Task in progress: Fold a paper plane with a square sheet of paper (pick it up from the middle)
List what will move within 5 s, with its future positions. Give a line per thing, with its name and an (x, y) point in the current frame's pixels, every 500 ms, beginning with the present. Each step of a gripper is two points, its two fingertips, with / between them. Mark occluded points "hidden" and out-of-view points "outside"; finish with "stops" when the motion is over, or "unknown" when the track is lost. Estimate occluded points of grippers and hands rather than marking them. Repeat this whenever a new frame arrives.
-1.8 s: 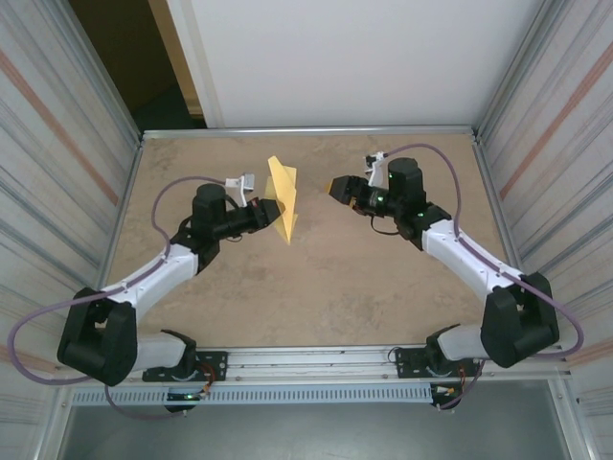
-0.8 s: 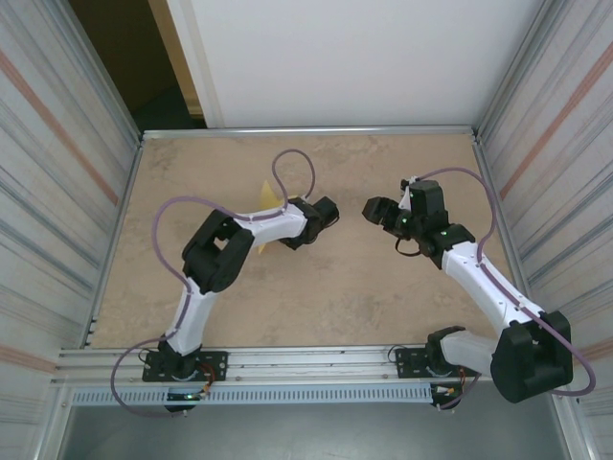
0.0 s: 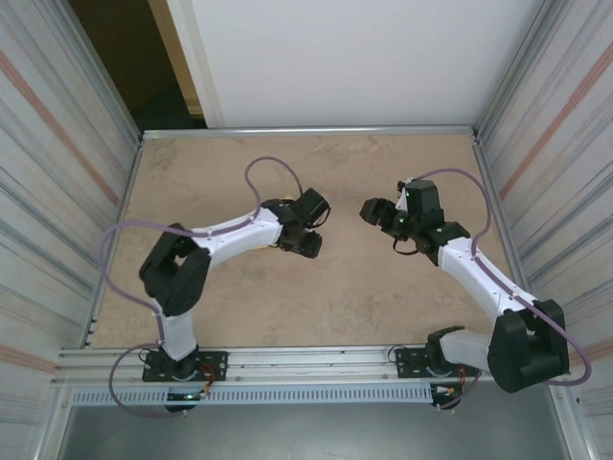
yellow folded paper: (281, 226) (285, 225) (294, 232) (303, 238) (312, 244) (312, 244) (311, 245) (322, 240) (327, 239) stops
robot's left gripper: (299, 245)/(313, 250) (269, 226)/(286, 224) (270, 235)/(286, 232) (297, 256)/(304, 253) (298, 257)/(303, 255) (297, 257)/(302, 254) (296, 257)/(301, 254) (299, 245)/(311, 246) (315, 253)/(325, 263) (321, 259)/(329, 270) (321, 260)/(326, 266)
robot's right gripper: (363, 210)/(380, 219) (355, 211)/(371, 221) (344, 220)/(360, 229) (329, 233)/(344, 245) (320, 253)/(330, 263) (317, 249)/(322, 256) (318, 252)/(320, 253) (331, 242)/(331, 243) (336, 246)/(337, 246) stops

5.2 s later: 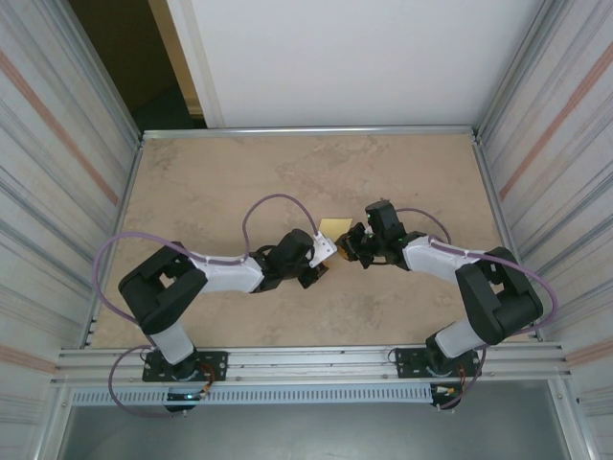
robot's left gripper: (322, 260)/(325, 266) (320, 260)/(324, 267) (321, 263)/(322, 264) (322, 258)/(322, 259) (326, 262)/(326, 262) (327, 262)/(327, 262) (325, 264)/(325, 264) (323, 265)/(326, 264) (314, 266)/(322, 265) stops
robot's right gripper: (336, 245)/(337, 248) (337, 246)/(337, 246) (343, 232)/(353, 250) (357, 237)/(372, 251) (340, 248)/(360, 258) (335, 247)/(354, 255) stops

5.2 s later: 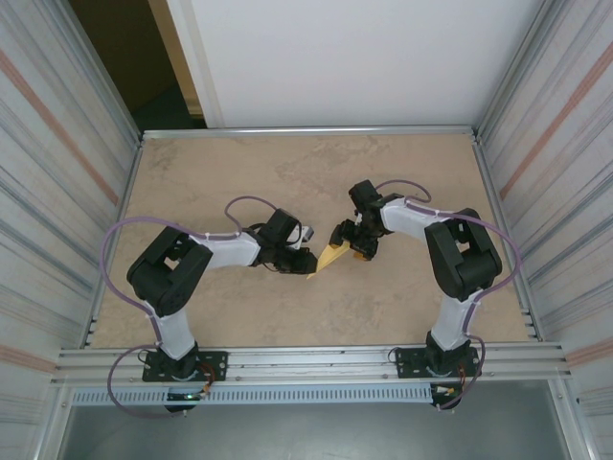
robot's left gripper: (312, 270)/(316, 270) (312, 270)/(316, 270) (312, 270)/(316, 270) (312, 271)/(316, 270) (312, 271)/(316, 271) (312, 271)/(315, 271) (311, 268)/(316, 268) (323, 260)/(323, 260) (324, 266)/(324, 266) (316, 274)/(317, 274) (302, 278)/(303, 278)
robot's right gripper: (335, 249)/(354, 257) (335, 248)/(354, 257) (339, 242)/(358, 249) (318, 246)/(322, 247) (323, 249)/(326, 250) stops

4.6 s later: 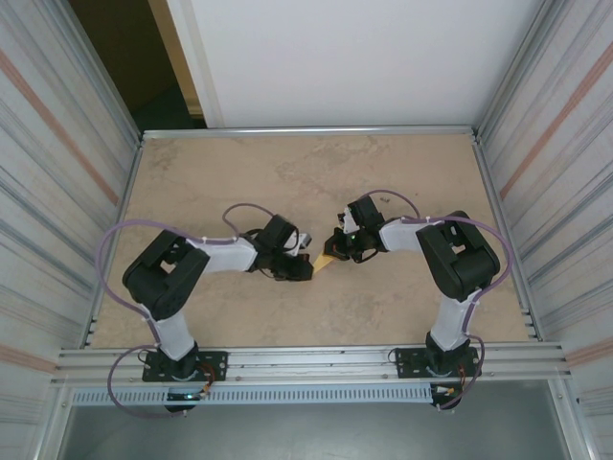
robot's left gripper: (312, 279)/(312, 279) (309, 267)/(309, 267) (318, 264)/(319, 264) (317, 268)/(317, 268) (316, 268)/(317, 268) (317, 267)/(318, 267) (329, 257)/(329, 257) (327, 259)/(327, 259) (326, 259)/(327, 259) (327, 258)/(328, 258) (301, 228)/(313, 226)
robot's right gripper: (325, 253)/(325, 254) (324, 253)/(324, 253) (323, 253)/(324, 253) (329, 250)/(330, 250) (334, 242)/(335, 242) (334, 244)/(335, 244) (334, 244)/(335, 244) (335, 246)/(336, 246) (343, 245)/(344, 245) (370, 223)/(371, 223) (343, 233)/(357, 238)

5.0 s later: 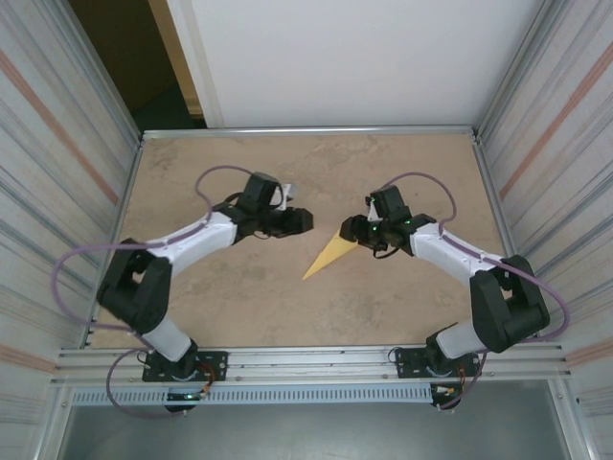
yellow folded paper: (336, 249) (336, 249) (336, 249) (330, 246) (304, 238) (285, 245) (301, 252) (302, 252) (302, 252) (304, 248) (305, 248)
robot's left gripper: (303, 229)/(314, 226) (251, 237)/(276, 231) (246, 240)/(272, 234) (246, 240)/(272, 234) (224, 246)/(246, 232) (225, 248)/(244, 233) (254, 256)/(269, 246) (279, 253)/(288, 247) (288, 251)/(291, 249) (282, 248)/(283, 248) (280, 254)/(281, 253)
robot's right gripper: (343, 233)/(357, 237) (320, 239)/(342, 249) (332, 248)/(348, 257) (342, 253)/(344, 254) (306, 223)/(307, 223) (296, 243)/(296, 243) (311, 248)/(312, 248) (312, 249)/(313, 249) (313, 249)/(314, 249) (322, 245)/(322, 245) (327, 246)/(329, 247)

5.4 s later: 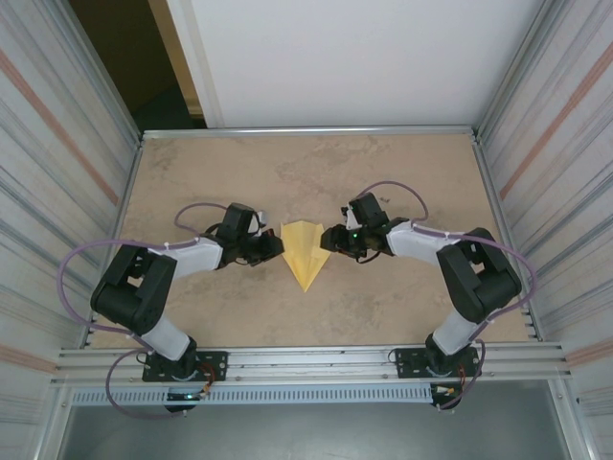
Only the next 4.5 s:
yellow folded paper: (305, 250) (306, 251) (306, 252) (306, 254) (307, 254) (318, 233) (329, 212) (335, 202) stops
robot's left gripper: (284, 250)/(285, 250) (284, 252)/(285, 252) (286, 253)/(286, 253) (287, 253)/(287, 253) (287, 253)/(288, 253) (284, 256)/(287, 255) (259, 250)/(277, 242) (253, 254)/(276, 244) stops
robot's right gripper: (322, 245)/(334, 248) (303, 260)/(319, 261) (294, 262)/(311, 263) (295, 267)/(311, 267) (303, 267)/(312, 267) (308, 265)/(311, 265) (330, 231)/(331, 231) (335, 214)/(339, 214) stops

